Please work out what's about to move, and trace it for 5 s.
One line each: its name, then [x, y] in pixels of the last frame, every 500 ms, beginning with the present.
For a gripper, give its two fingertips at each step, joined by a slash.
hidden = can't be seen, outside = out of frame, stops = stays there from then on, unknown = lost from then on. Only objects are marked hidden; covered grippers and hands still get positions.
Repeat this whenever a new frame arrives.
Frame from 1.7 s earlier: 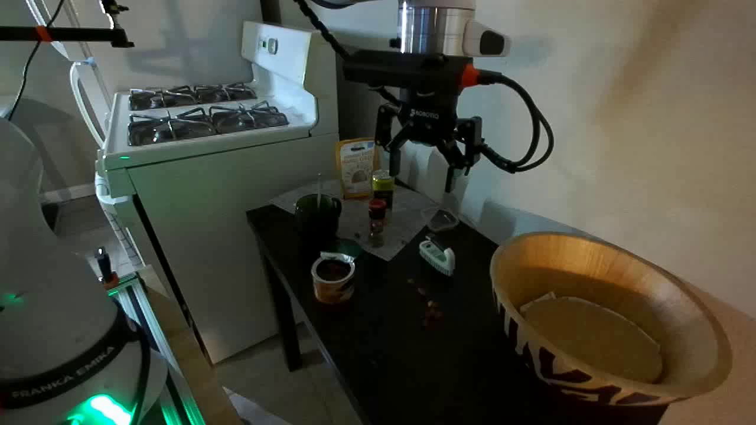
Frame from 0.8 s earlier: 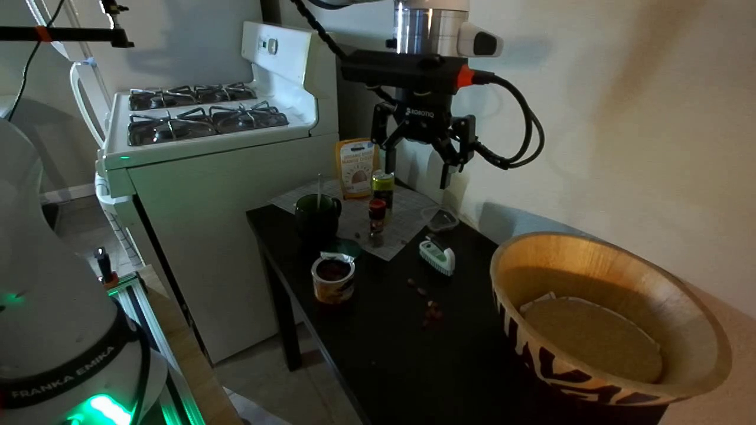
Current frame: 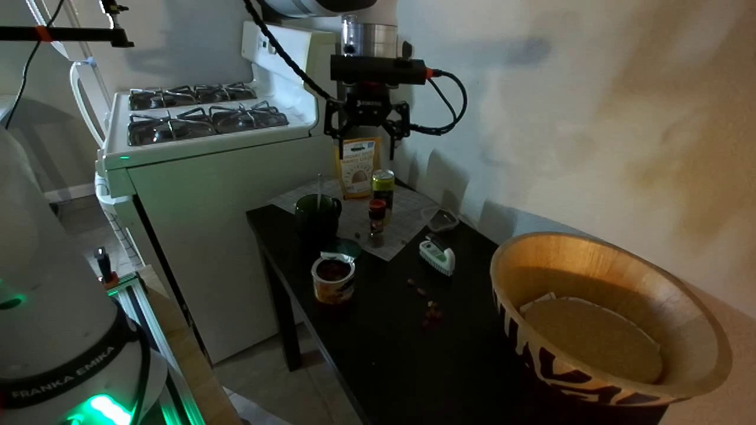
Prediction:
gripper: [390, 159]/[345, 159] [395, 146]/[353, 152] [356, 131]/[325, 141] [344, 128]/[322, 141] [340, 126]/[321, 138] [340, 126]/[321, 139] [338, 137]/[320, 148] [327, 156]/[314, 162] [324, 168]/[314, 176] [324, 174]/[315, 180] [328, 174]/[321, 179]

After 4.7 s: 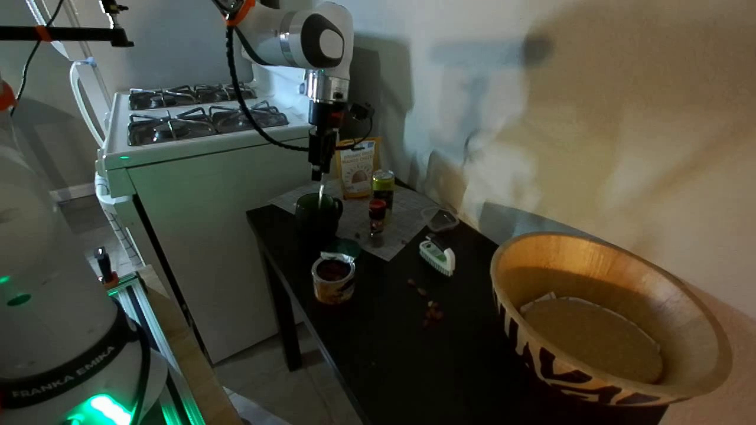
metal spoon: [320, 204] [319, 205] [318, 205] [318, 205] [318, 205] [318, 205] [318, 205] [317, 205] [315, 203] [320, 183] [329, 166]
gripper: [326, 173]/[318, 180] [329, 173]/[322, 179] [324, 168]/[315, 172] [329, 169]/[319, 172] [333, 180]/[321, 182] [331, 182]/[320, 184] [327, 185]/[319, 187] [324, 187]/[322, 187] [320, 182]/[319, 183] [324, 153]/[323, 154] [333, 128]/[331, 129]

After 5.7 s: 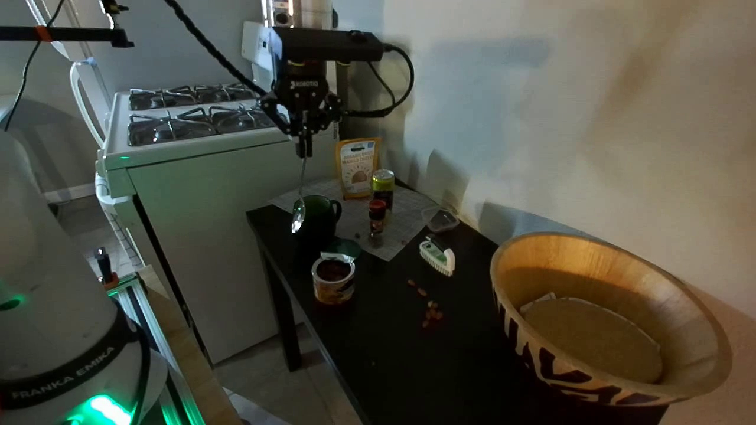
metal spoon: [301, 197] [306, 208] [315, 217] [330, 221] [344, 228] [348, 244] [335, 244] [343, 243] [353, 246] [362, 250] [371, 253]
orange snack cup with peeled foil lid: [333, 280] [333, 280] [333, 280] [333, 280] [333, 280] [333, 280] [333, 280] [333, 280] [341, 279] [351, 278] [360, 277]
gripper: [308, 156]/[304, 156] [305, 164]/[300, 165] [317, 176]/[312, 176] [319, 177]/[314, 177] [357, 192]/[352, 192] [357, 219]/[352, 218] [348, 217]/[344, 216] [356, 216]/[352, 214] [356, 223]/[353, 221] [375, 225]/[372, 224] [378, 231]/[375, 230]

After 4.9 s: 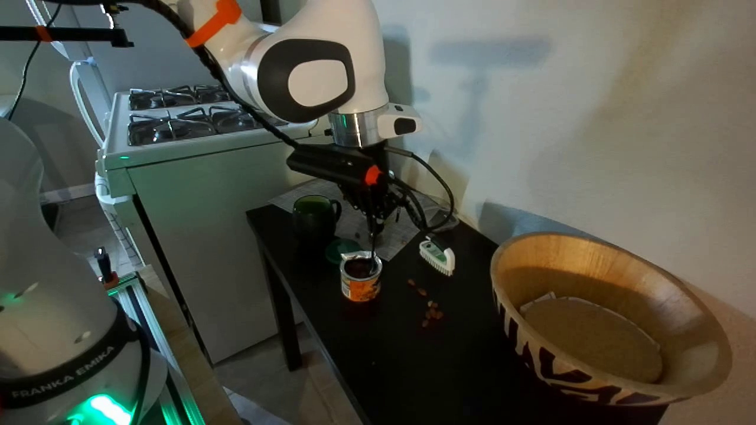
orange snack cup with peeled foil lid: [360, 277] [359, 276] [356, 275] [356, 274] [355, 272] [355, 269] [354, 267] [354, 267] [355, 265] stops
gripper: [379, 231]/[375, 229] [376, 235]/[373, 234] [375, 246]/[372, 244] [374, 246]/[371, 245] [375, 248]/[372, 246] [378, 253]/[375, 250] stops

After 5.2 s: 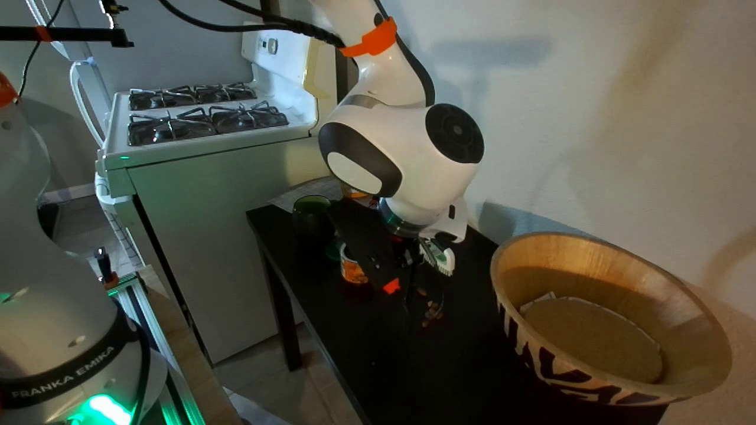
metal spoon: [363, 256] [360, 255] [358, 254] [360, 256] [359, 252] [356, 248] [354, 248] [353, 250] [354, 249] [355, 245] [356, 242]

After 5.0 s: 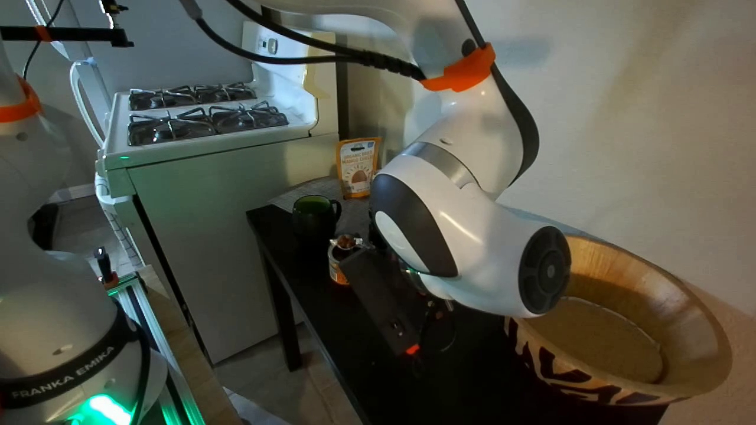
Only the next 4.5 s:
metal spoon: [356, 242] [361, 225] [366, 208] [380, 192] [395, 184] [402, 181] [402, 181] hidden hidden hidden
gripper: [374, 253]/[372, 250] [378, 241]/[376, 238] [382, 221]/[381, 218] [397, 207]/[395, 203] [410, 192]/[409, 189] [411, 190]/[409, 187] [411, 190]/[409, 187] [420, 196]/[419, 193] [435, 199]/[434, 195] [445, 192]/[444, 189]

